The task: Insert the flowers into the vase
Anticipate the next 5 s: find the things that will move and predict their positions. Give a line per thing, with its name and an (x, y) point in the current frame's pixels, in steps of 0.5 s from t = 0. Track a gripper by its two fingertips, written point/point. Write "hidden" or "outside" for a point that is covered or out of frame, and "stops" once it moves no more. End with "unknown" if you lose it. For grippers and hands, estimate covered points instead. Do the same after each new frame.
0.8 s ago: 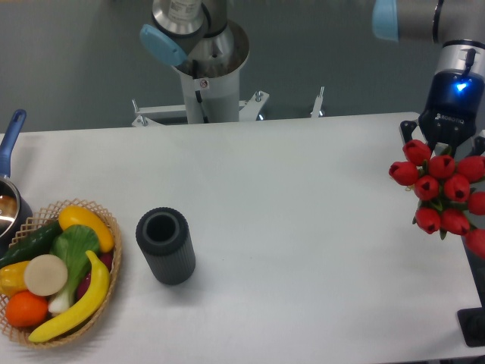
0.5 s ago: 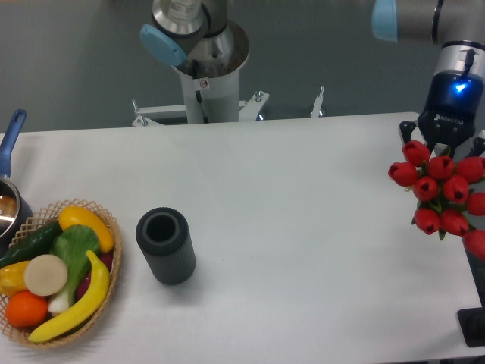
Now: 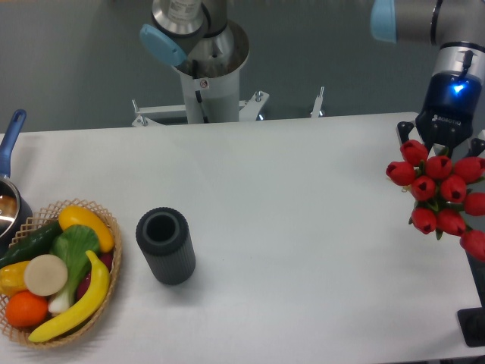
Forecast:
red tulip bouquet: (443, 196) (423, 198) (358, 195) (277, 169) (205, 144) (171, 153) (152, 164) (151, 179) (152, 192) (154, 203) (158, 211)
gripper: (434, 193)/(415, 188) (420, 198)/(401, 192) (355, 210)/(336, 201) (273, 198)/(258, 186) (206, 179)/(193, 165) (166, 184)/(156, 168) (153, 193)/(144, 177) (156, 205)/(147, 189) (153, 211)/(144, 195) (155, 218)/(146, 202) (163, 229)/(154, 214)

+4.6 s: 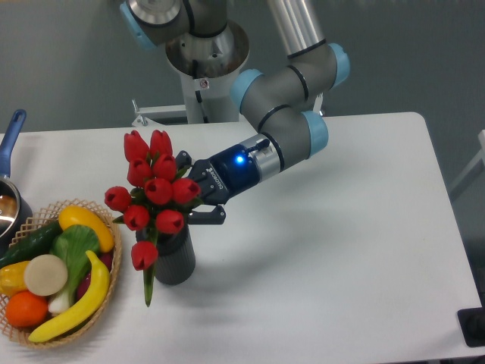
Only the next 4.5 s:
red tulip bouquet: (155, 207) (158, 212) (161, 217) (162, 222) (158, 227) stops
gripper: (157, 221)/(148, 205) (165, 231)/(155, 216) (169, 231)/(159, 217) (168, 230)/(158, 215) (172, 237)/(157, 214) (185, 242)/(159, 202) (203, 236)/(175, 200) (308, 213)/(269, 189) (446, 143)/(394, 137) (483, 101)/(436, 97)

